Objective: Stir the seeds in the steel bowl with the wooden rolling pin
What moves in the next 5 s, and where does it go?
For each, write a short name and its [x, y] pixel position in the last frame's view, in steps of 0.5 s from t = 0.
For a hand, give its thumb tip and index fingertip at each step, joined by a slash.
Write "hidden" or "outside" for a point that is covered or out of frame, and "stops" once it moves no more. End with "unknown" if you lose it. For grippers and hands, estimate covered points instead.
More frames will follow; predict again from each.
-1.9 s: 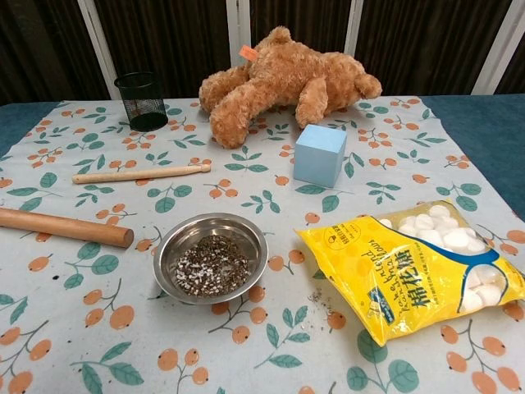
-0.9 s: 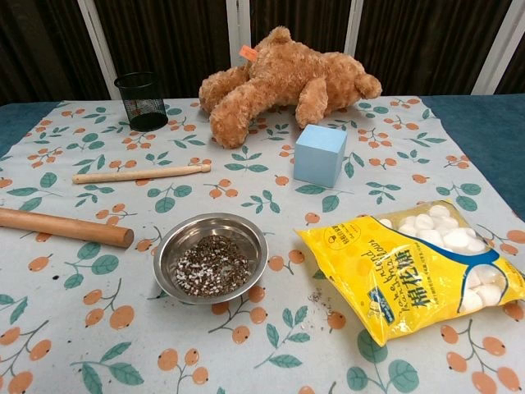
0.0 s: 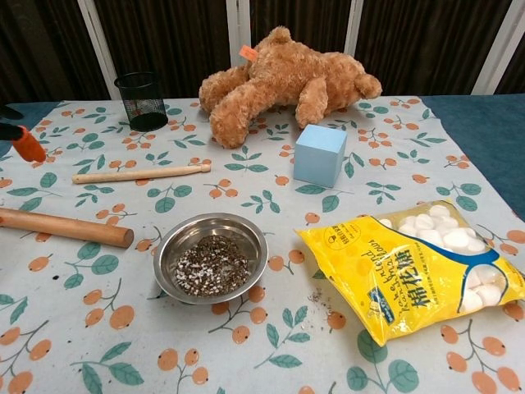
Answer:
wooden rolling pin: [62, 227] [62, 227] [62, 227] [62, 227] [62, 227] [64, 229] [70, 209] [101, 153] [158, 108] [196, 111] [215, 141]
robot hand with orange fingertips: [2, 221]/[41, 160] [66, 239]/[92, 202] [86, 245]/[103, 215] [98, 245]/[109, 220] [103, 246]/[112, 226] [110, 236]/[112, 215] [120, 197]/[116, 176] [147, 116]/[136, 91] [188, 53]/[168, 23] [216, 51]/[192, 26] [235, 91]/[212, 60]

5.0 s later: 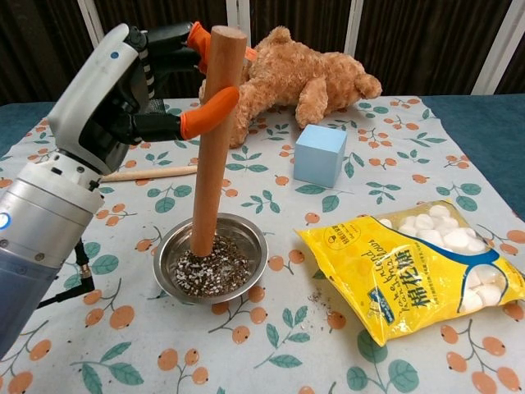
wooden rolling pin: [215, 141] [224, 173] [226, 184] [236, 165] [238, 163] [229, 179] [224, 164] [209, 116] [142, 85] [76, 158] [53, 208]
robot hand with orange fingertips: [235, 91]/[212, 60] [244, 129]/[223, 98] [245, 146]/[226, 112] [254, 125]/[233, 91] [257, 122]/[236, 89] [248, 141]/[228, 108] [241, 125]/[220, 91] [228, 73]/[206, 40] [170, 51]/[153, 21] [116, 151]/[114, 122] [91, 213]/[94, 188]

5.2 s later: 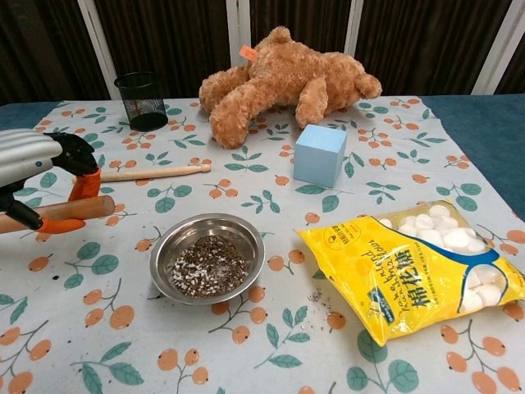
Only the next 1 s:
wooden rolling pin: [49, 217] [49, 232] [58, 233]
robot hand with orange fingertips: [83, 224]/[87, 201] [83, 240]/[88, 216] [70, 243]/[96, 201]

